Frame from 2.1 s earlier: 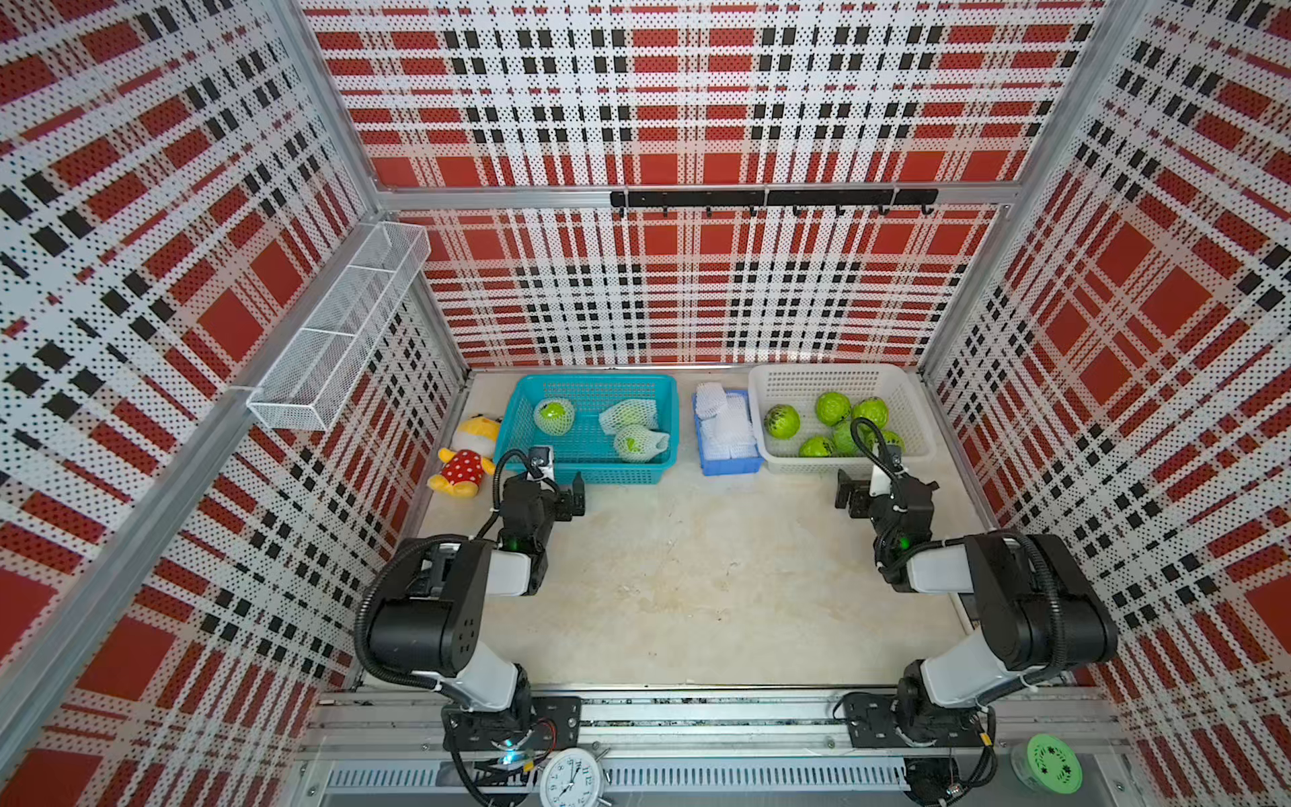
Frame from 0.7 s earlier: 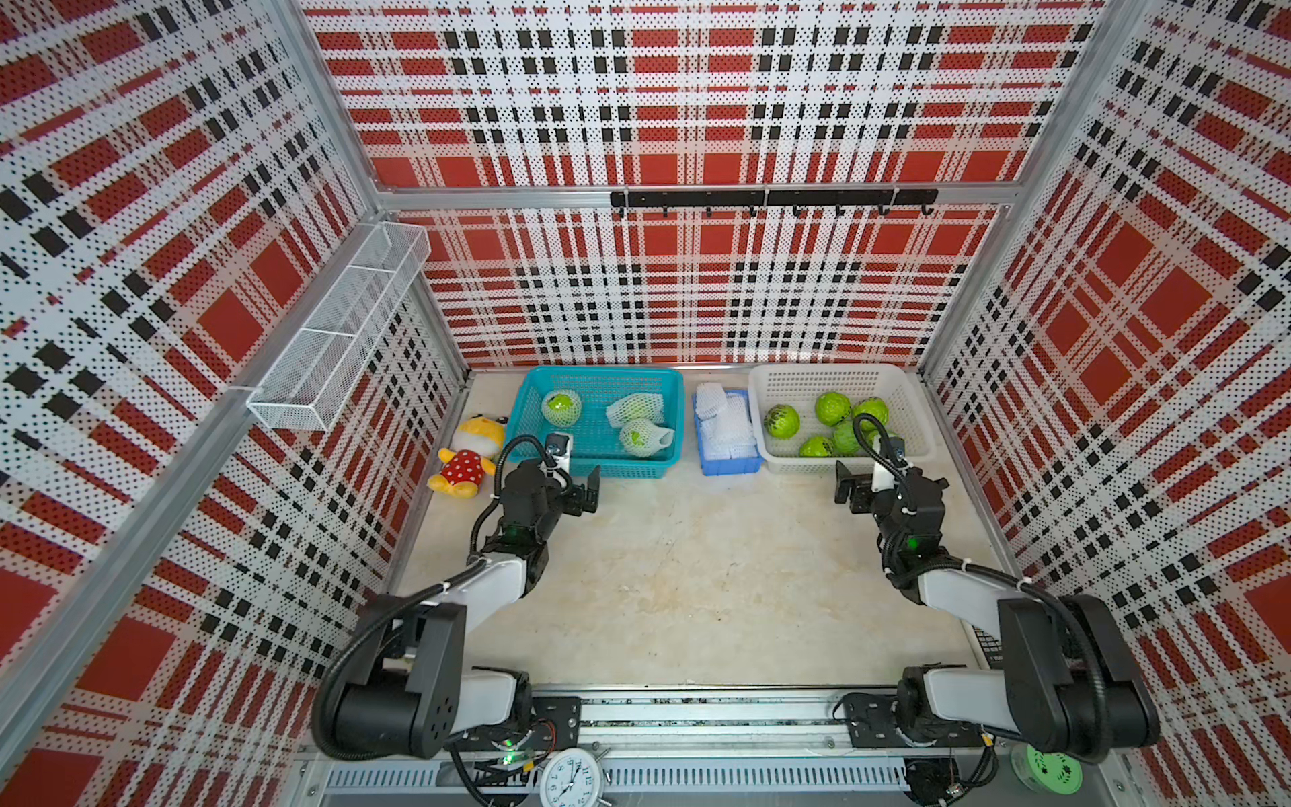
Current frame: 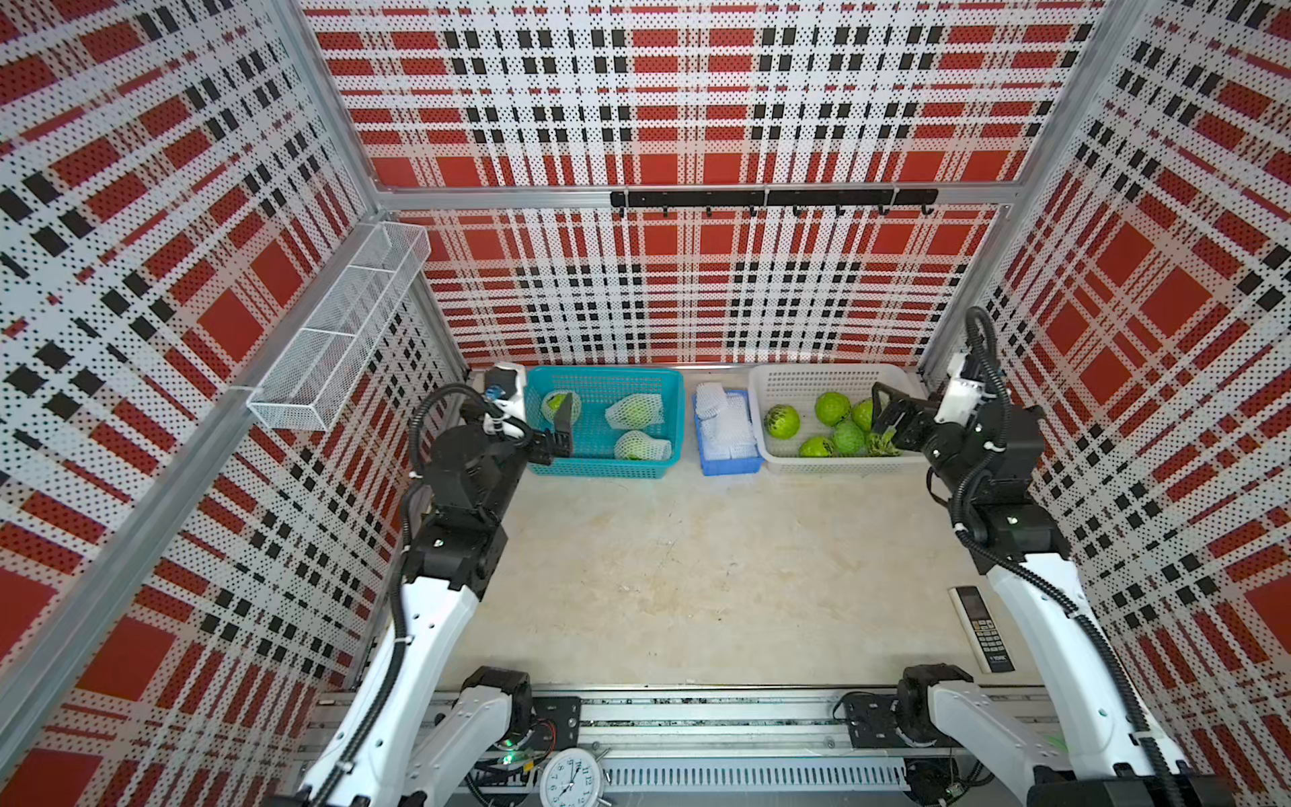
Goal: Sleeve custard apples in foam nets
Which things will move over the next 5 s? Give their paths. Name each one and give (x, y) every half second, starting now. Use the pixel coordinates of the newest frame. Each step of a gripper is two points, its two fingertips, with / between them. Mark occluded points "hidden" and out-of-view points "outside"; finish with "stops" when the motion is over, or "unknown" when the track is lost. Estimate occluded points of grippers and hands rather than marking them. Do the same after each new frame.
green custard apple: (847, 438) (847, 438) (847, 438) (847, 438) (847, 438) (847, 438) (850, 431) (844, 415) (773, 486) (740, 551) (740, 558)
robot's left gripper: (507, 388)/(570, 399) (525, 363)/(586, 370) (619, 400)/(671, 417) (683, 413)/(731, 436) (693, 413)/(741, 436) (692, 413)/(740, 435) (691, 412)/(739, 435) (685, 407)/(733, 428) (614, 418)/(666, 427) (601, 443)/(652, 448) (592, 443)/(644, 446)
robot's right gripper: (876, 387)/(928, 397) (837, 382)/(877, 402) (832, 404)/(876, 421) (830, 416)/(874, 428) (831, 423)/(868, 435) (829, 433)/(866, 443) (835, 429)/(864, 437) (829, 400)/(862, 405) (752, 499)/(783, 493) (726, 555)/(756, 543) (717, 554)/(757, 540)

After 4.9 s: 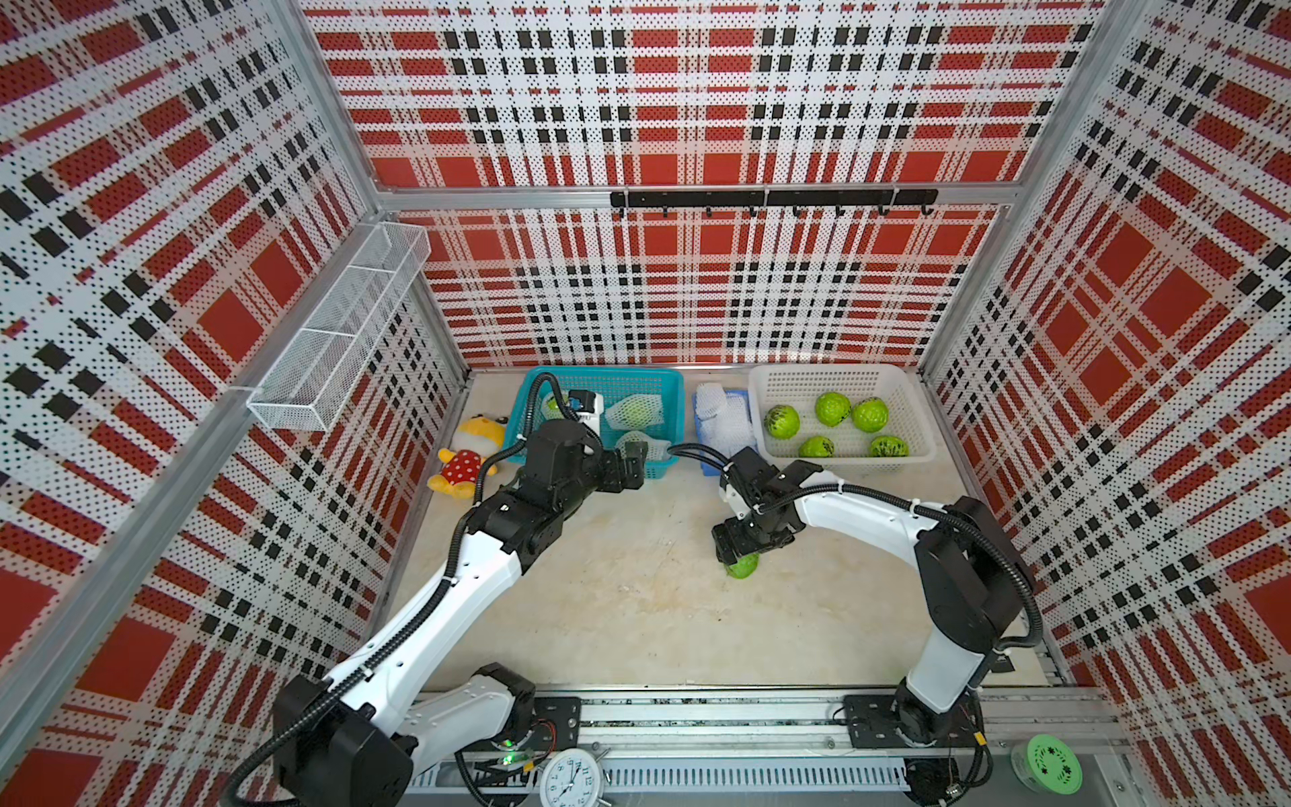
robot's left gripper: (593, 443)/(645, 446) (594, 443)/(645, 446) (610, 436)/(660, 440) (616, 434)/(666, 438) (619, 435)/(667, 439) (621, 433)/(670, 437) (620, 432)/(669, 437) (617, 430)/(667, 435) (620, 431)/(669, 436) (671, 441)/(701, 451) (710, 476)/(731, 481)
robot's right gripper: (719, 557)/(758, 544) (717, 479)/(761, 471) (728, 403)/(765, 401) (722, 414)/(758, 411) (708, 387)/(740, 390) (705, 394)/(729, 398) (707, 396)/(725, 400) (714, 399)/(718, 400) (724, 364)/(728, 365) (752, 450)/(754, 448) (750, 460)/(751, 458)

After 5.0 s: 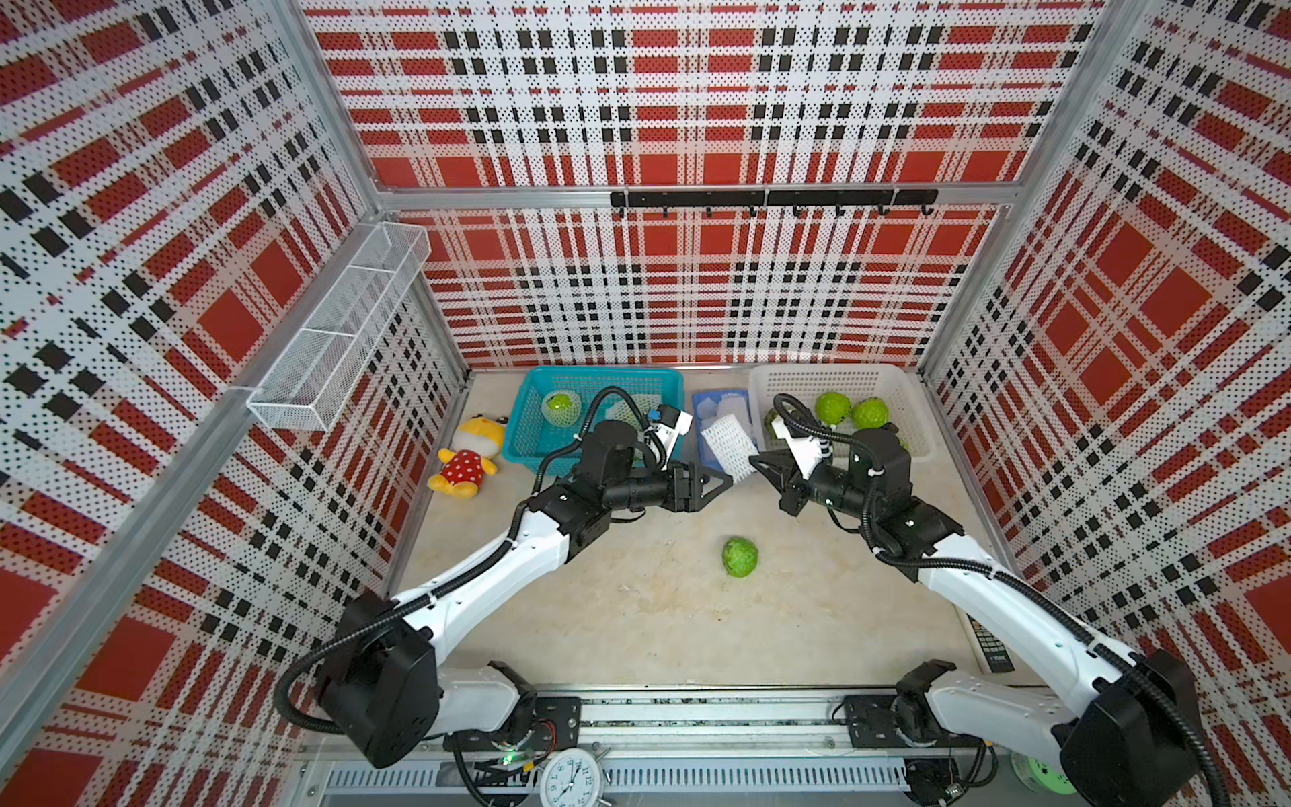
white foam net: (730, 446) (726, 446) (728, 440) (734, 456) (741, 472) (747, 484) (748, 487) (748, 498) (746, 506) (744, 516) (741, 529)
robot's left gripper: (710, 476)/(731, 481) (717, 465)/(729, 466) (725, 460)/(726, 460) (723, 462)/(724, 463) (723, 483)/(724, 485) (733, 496)/(733, 498) (735, 500)/(736, 502) (733, 517)/(734, 519) (733, 513)/(734, 515) (731, 533)/(732, 534) (726, 536)/(727, 537)
robot's right gripper: (750, 460)/(751, 458) (745, 461)/(746, 459) (745, 460)/(747, 458) (766, 454)/(788, 433) (784, 471)/(798, 449) (760, 509)/(771, 490) (754, 507)/(765, 491) (760, 505)/(770, 493) (754, 514)/(762, 505) stops

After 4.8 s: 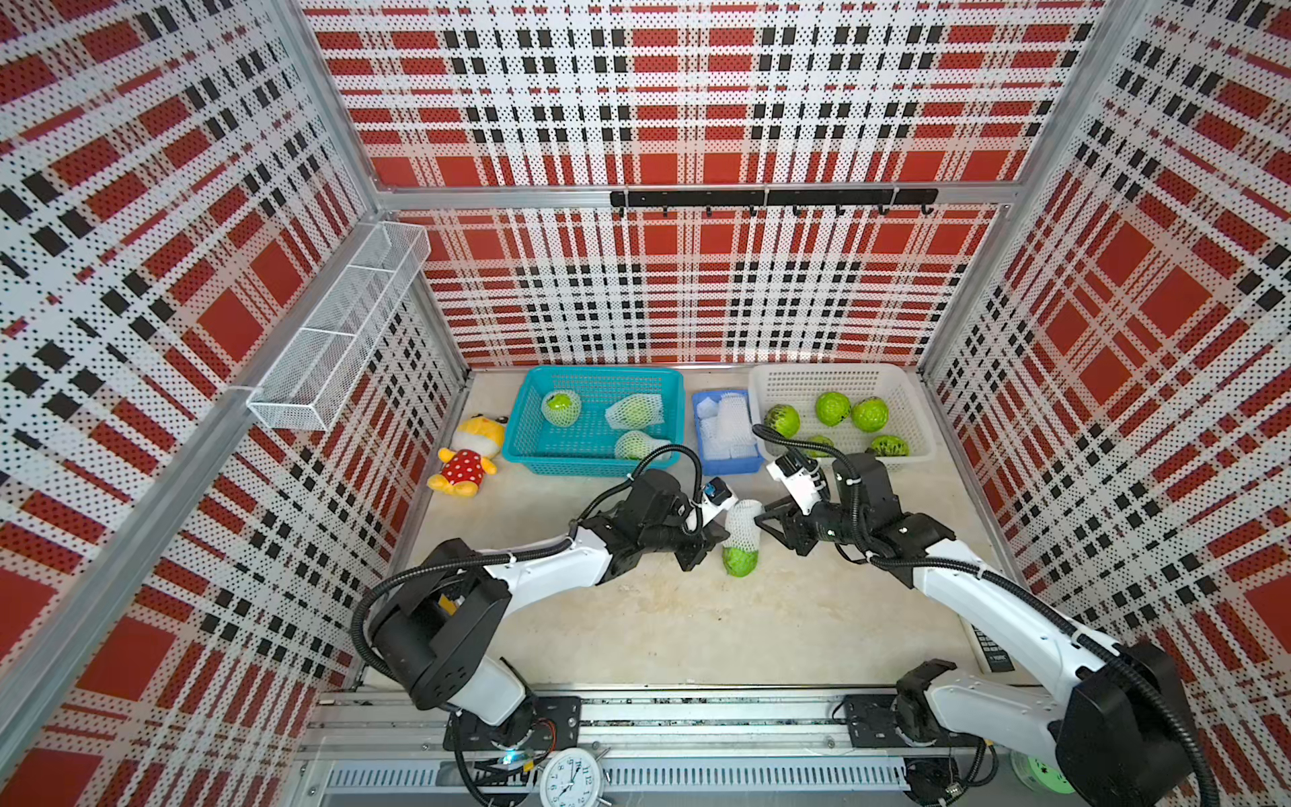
white foam net: (742, 529) (740, 531) (740, 537) (740, 543) (740, 545) (743, 549) (746, 551) (748, 554) (752, 558) stops
robot's left gripper: (728, 535)/(729, 537) (728, 537)/(729, 538) (726, 553)/(727, 554) (728, 554)/(729, 556) (730, 556)/(731, 558) (731, 558)/(732, 560) (732, 558)/(734, 563) (730, 557)/(738, 571) stops
robot's right gripper: (755, 521)/(765, 511) (751, 525)/(762, 515) (752, 535)/(763, 524) (746, 555)/(759, 543) (743, 559)/(754, 550) (744, 566)/(749, 562) (750, 568)/(751, 567) (757, 574)/(757, 573) (759, 576)/(760, 576) (767, 581)/(768, 580) (768, 583)/(769, 582)

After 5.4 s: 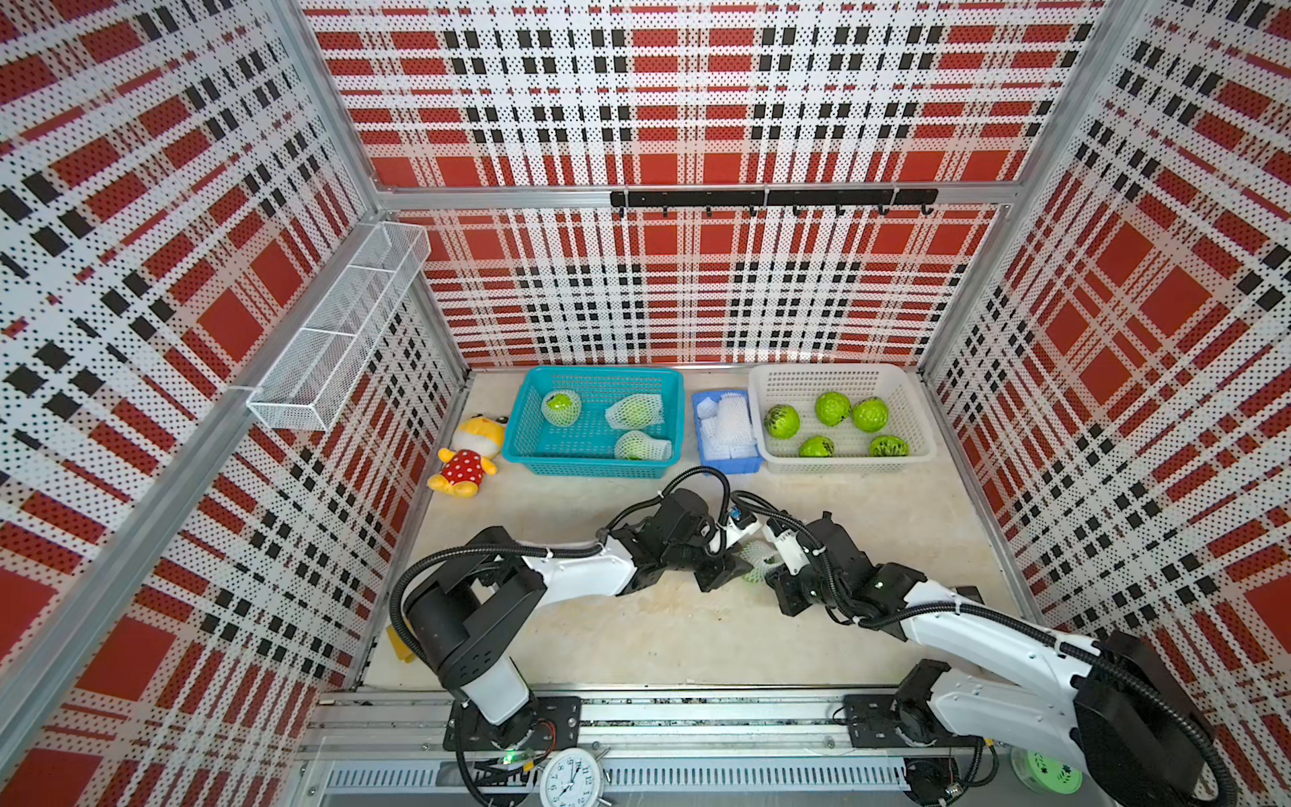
white foam net: (758, 559) (755, 552) (759, 544) (759, 538) (758, 533) stops
robot's left gripper: (742, 551)/(752, 571) (744, 548)/(749, 559) (745, 549)/(747, 553) stops
robot's right gripper: (766, 581)/(768, 579) (760, 574)/(762, 573) (758, 568)/(772, 559) (776, 516)/(801, 509) (768, 516)/(791, 514) (768, 513)/(792, 513) (776, 517)/(802, 516) (764, 531)/(787, 525) (758, 528)/(776, 523) (760, 533)/(769, 530) (770, 541)/(772, 540)

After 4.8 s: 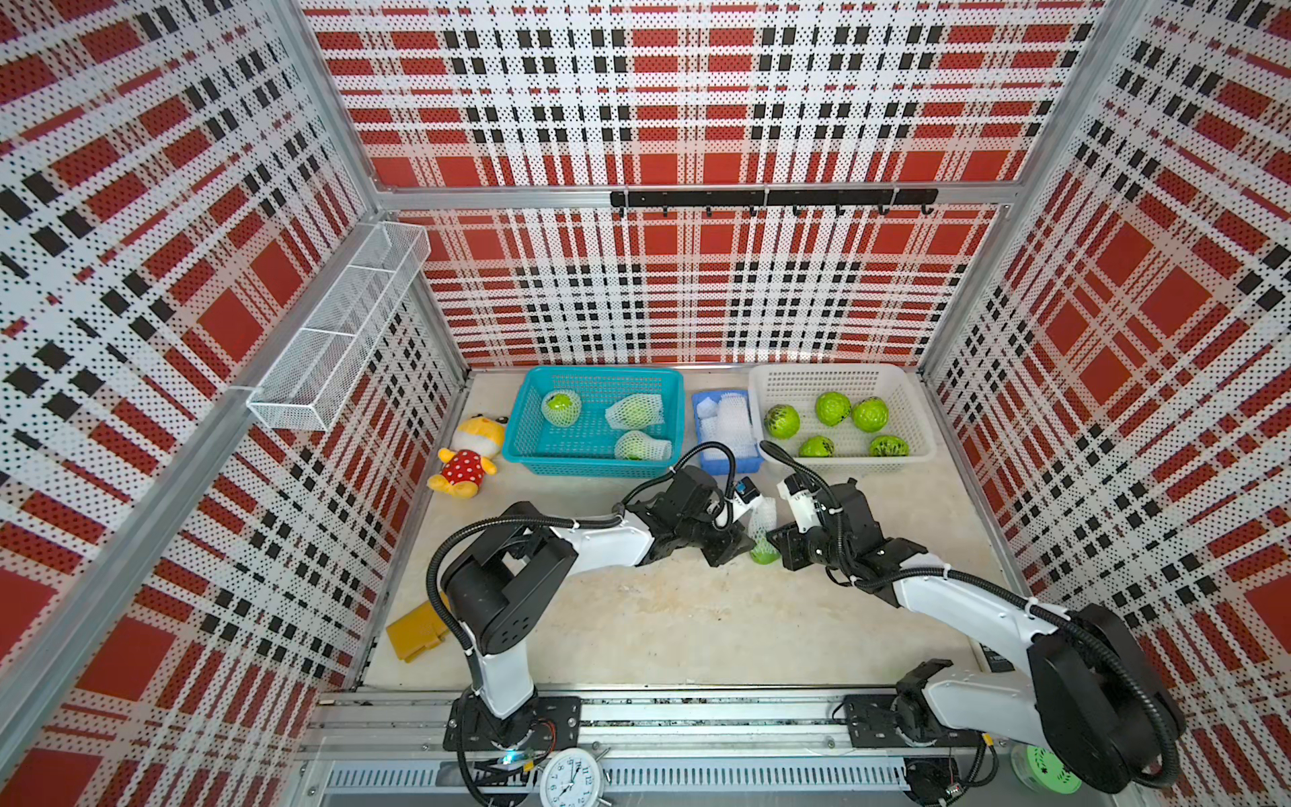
robot's right gripper: (766, 537)/(770, 536) (776, 544)/(777, 544) (775, 544)/(779, 543) (771, 543)/(775, 542) (770, 543)/(780, 540) (783, 531)/(805, 530) (793, 541)/(815, 553) (779, 527)/(796, 545) (771, 523)/(785, 539) (781, 528)/(797, 550) (802, 519)/(821, 548)

